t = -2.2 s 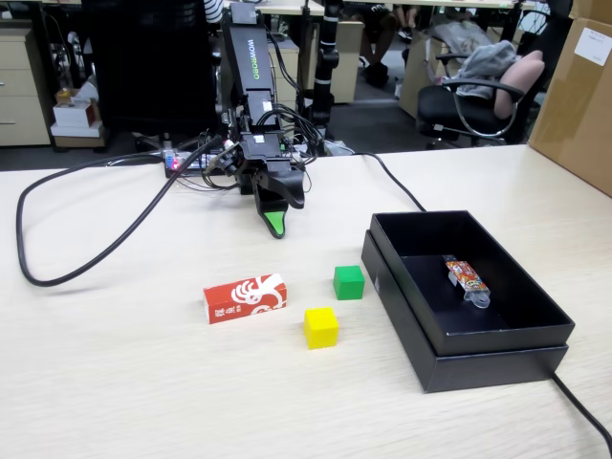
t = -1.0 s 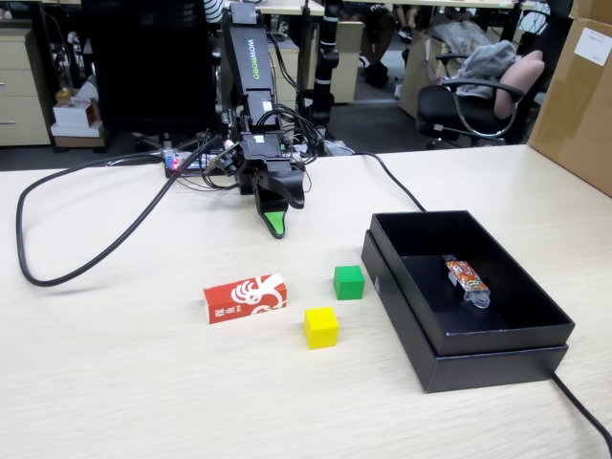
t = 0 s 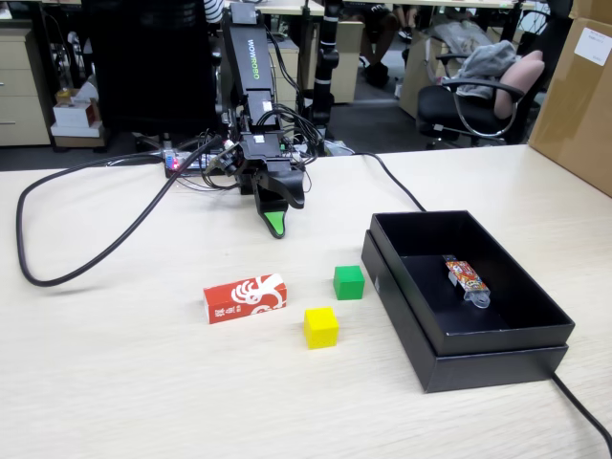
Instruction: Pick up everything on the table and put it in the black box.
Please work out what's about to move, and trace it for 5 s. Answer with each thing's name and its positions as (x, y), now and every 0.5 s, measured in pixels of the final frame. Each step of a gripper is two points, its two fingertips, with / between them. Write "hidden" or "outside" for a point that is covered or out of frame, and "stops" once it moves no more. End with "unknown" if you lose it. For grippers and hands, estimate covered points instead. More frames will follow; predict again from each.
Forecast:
green cube: (349, 283) (349, 283) (349, 283) (349, 283) (349, 283) (349, 283) (349, 283) (349, 283) (349, 283) (343, 282) (357, 218)
black robot gripper: (279, 236)/(299, 207) (281, 236)/(302, 206) (281, 236)/(301, 204) (289, 217)/(307, 194) (313, 200)/(332, 190) (330, 223)/(352, 231) (337, 257)/(361, 277) (341, 276)/(364, 300) (342, 282)/(359, 302) (338, 283)/(349, 301) (349, 220)/(365, 235)

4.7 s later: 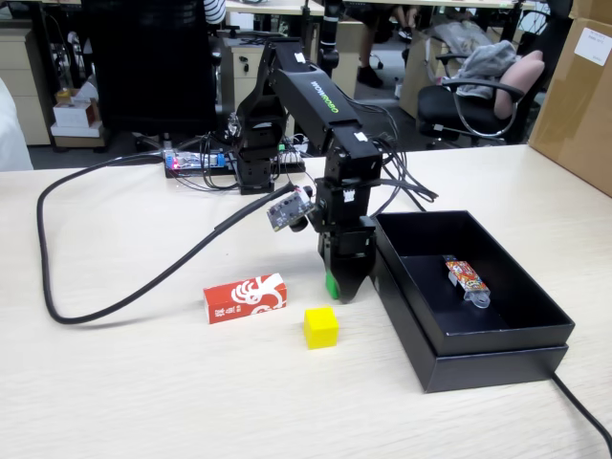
green cube: (340, 281) (368, 176) (410, 182) (410, 237) (413, 262) (420, 278) stops
red and white carton: (245, 298) (245, 298) (245, 298) (245, 298) (245, 298) (245, 298) (245, 298) (245, 298) (243, 292) (269, 254) (356, 202)
black robot gripper: (336, 283)/(345, 301) (357, 178)/(378, 191) (398, 188)/(425, 196) (397, 212)/(427, 219) (343, 226)/(365, 236) (278, 238)/(290, 253) (261, 258)/(267, 278) (252, 283)/(255, 307) (247, 287)/(248, 309) (269, 253)/(274, 273) (347, 201)/(366, 215)

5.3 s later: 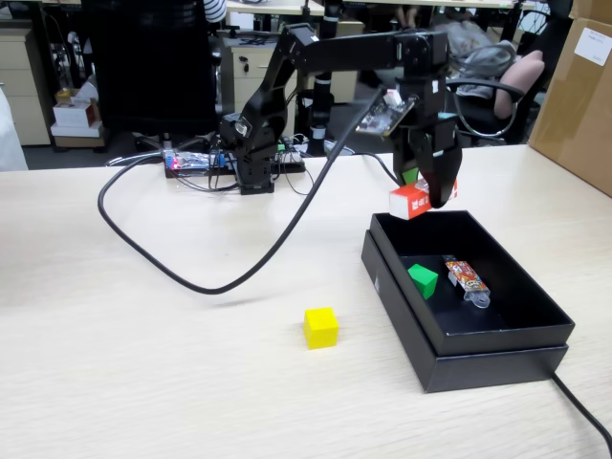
red and white carton: (424, 197) (424, 229) (418, 251) (419, 259) stops
yellow cube: (321, 328) (321, 328) (321, 328) (321, 328) (321, 328) (321, 328) (321, 328) (333, 280) (348, 219) (375, 232) (403, 246)
black robot gripper: (411, 196)/(438, 207) (413, 229)/(439, 242) (412, 221)/(457, 226) (348, 240)/(384, 254) (301, 275)/(324, 298) (307, 312)/(329, 337) (312, 325)/(324, 347) (323, 280)/(335, 298) (337, 223)/(352, 237) (364, 232)/(382, 247) (391, 242)/(413, 256)

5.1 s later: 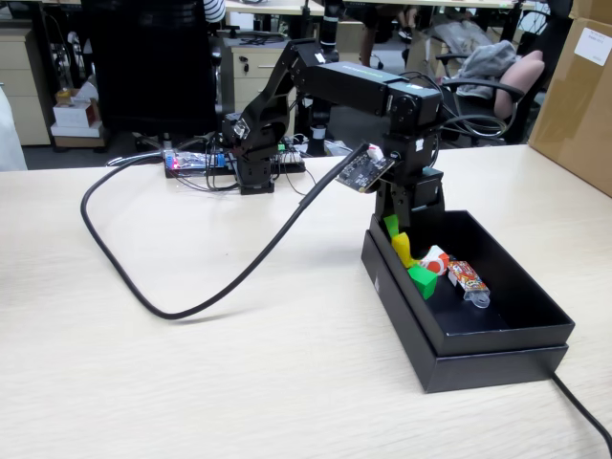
black robot gripper: (397, 244)/(419, 258) (371, 209)/(406, 206) (319, 225)/(346, 227) (288, 241)/(308, 242) (279, 237)/(298, 224) (272, 236)/(290, 213) (273, 235)/(286, 208) (274, 235)/(282, 206) stops

